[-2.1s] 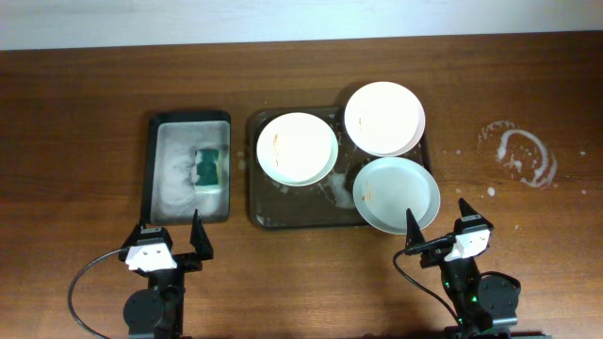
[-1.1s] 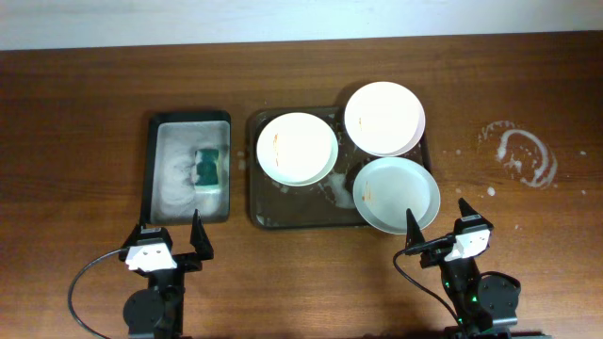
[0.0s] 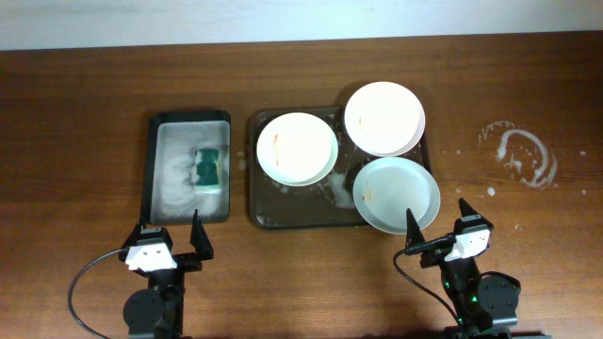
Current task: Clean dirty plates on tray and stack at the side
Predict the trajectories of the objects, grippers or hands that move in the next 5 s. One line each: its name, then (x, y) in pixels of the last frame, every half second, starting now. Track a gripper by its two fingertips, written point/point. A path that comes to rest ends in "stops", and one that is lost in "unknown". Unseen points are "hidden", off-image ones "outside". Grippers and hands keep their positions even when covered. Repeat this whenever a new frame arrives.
robot's left gripper: (145, 219)/(195, 212) (145, 219)/(195, 212) (145, 219)/(195, 212) (145, 219)/(195, 212) (137, 212)/(189, 205) (106, 187)/(170, 183) (134, 151)/(191, 153) (172, 156)/(218, 156) (164, 159)/(208, 155) (147, 168)/(192, 153) (147, 168)/(190, 153)
robot's right gripper: (410, 210)/(458, 200) (410, 210)/(458, 200) (410, 210)/(458, 200) (410, 210)/(458, 200) (414, 205)/(464, 193) (433, 193)/(492, 179) (422, 153)/(477, 137) (378, 109)/(418, 102) (343, 134)/(361, 136) (332, 144)/(344, 146) (328, 149)/(337, 150)

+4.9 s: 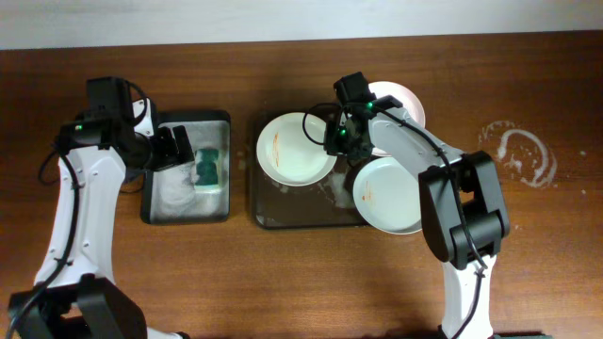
robot's left gripper: (148, 167)/(191, 152) (146, 166)/(189, 151) (157, 176)/(199, 162) (187, 166)/(214, 159) (196, 168)/(218, 165) (197, 168)/(219, 167) (199, 176)/(218, 175) (200, 179)/(217, 178) (198, 174)/(218, 172) (208, 173)/(208, 173) (206, 154)/(206, 154)

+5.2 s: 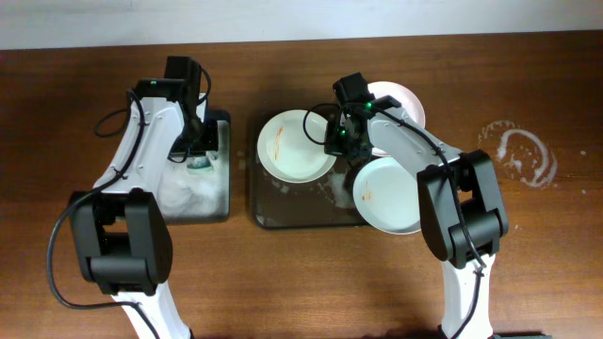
green and yellow sponge: (199, 158) (200, 154) (204, 142) (262, 142) (280, 149) (285, 151) (288, 150) (281, 143) (291, 143) (286, 145) (285, 151)
robot's left gripper: (202, 153)/(202, 153) (200, 155)/(200, 155) (208, 136)/(208, 136) (277, 126)/(277, 126) (287, 143)/(287, 143) (279, 125)/(279, 125) (295, 140)/(295, 140) (281, 149)/(281, 149) (297, 131)/(297, 131) (286, 159)/(286, 159) (281, 137)/(281, 137)

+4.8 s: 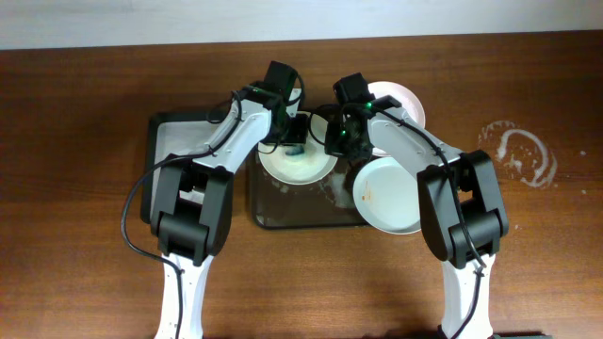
green and yellow sponge: (295, 147) (270, 157) (295, 144) (270, 155) (273, 138) (269, 114) (260, 115) (253, 116) stops
cream white plate: (298, 148) (298, 148) (298, 148) (298, 147) (297, 148) (310, 139) (342, 112) (364, 97) (366, 101) (353, 107) (354, 108)
robot's left gripper: (299, 140)/(299, 140) (275, 155)/(275, 155) (297, 137)/(297, 137) (270, 155)/(270, 155) (291, 163)/(291, 163) (271, 116)/(271, 116) (257, 115)/(257, 115) (253, 110)/(253, 110) stops
robot's right gripper: (335, 152)/(336, 152) (335, 152)/(335, 152) (335, 152)/(335, 152) (335, 152)/(335, 152) (335, 152)/(335, 152) (347, 152)/(347, 152) (400, 118)/(400, 118) (399, 127)/(399, 127) (402, 121)/(402, 121) (377, 118)/(377, 118) (380, 116)/(380, 116)

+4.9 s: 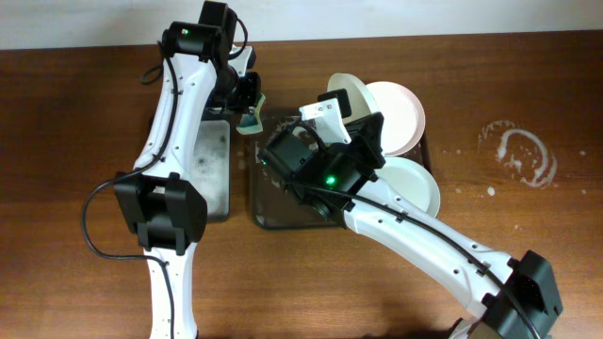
green and yellow sponge: (251, 116) (252, 116) (253, 116) (255, 116) (260, 115) (262, 113) (263, 112) (263, 112) (263, 112) (263, 112) (272, 112)
cream white plate: (354, 107) (351, 108) (348, 110) (380, 111) (466, 113) (514, 144) (521, 154) stops
robot's left gripper: (253, 110)/(253, 110) (255, 111)/(255, 111) (256, 110)/(256, 110) (256, 110)/(256, 110) (260, 111)/(260, 111) (264, 108)/(264, 108) (265, 107)/(265, 107) (265, 107)/(265, 107) (265, 107)/(265, 107) (265, 106)/(265, 106) (273, 106)/(273, 106)
robot's right gripper: (380, 116)/(380, 116) (378, 114)/(378, 114) (377, 114)/(378, 114) (377, 128)/(378, 128) (506, 125)/(506, 125) (556, 171)/(556, 171) (538, 170)/(554, 191) (462, 162)/(482, 175) (438, 189)/(448, 192) (439, 198)/(450, 200) (438, 200)/(449, 202)

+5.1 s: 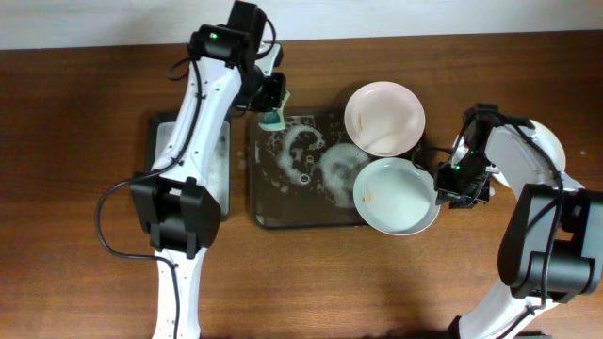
green and yellow sponge: (274, 112) (283, 114) (284, 112) (284, 112) (282, 115) (278, 116) (269, 113) (270, 121) (270, 154) (280, 158) (294, 158)
light blue plate: (397, 196) (398, 201) (376, 194) (336, 185) (315, 178) (298, 172) (295, 172) (293, 169) (297, 170) (302, 167) (302, 166)
robot's left gripper: (277, 107)/(277, 107) (286, 108)/(286, 108) (287, 106)/(287, 106) (287, 107)/(287, 107) (285, 111)/(285, 111) (278, 110)/(278, 110) (271, 107)/(271, 107) (273, 117)/(273, 117) (276, 151)/(276, 151) (286, 153)/(286, 153) (301, 152)/(301, 152)
robot's right gripper: (438, 204)/(448, 206) (437, 204)/(443, 205) (416, 201)/(416, 201) (375, 188)/(375, 188) (354, 180)/(354, 180) (338, 172)/(351, 176) (330, 170)/(336, 172) (330, 176)/(330, 176) (335, 179)/(335, 179) (339, 177)/(340, 177) (340, 177)/(340, 177)

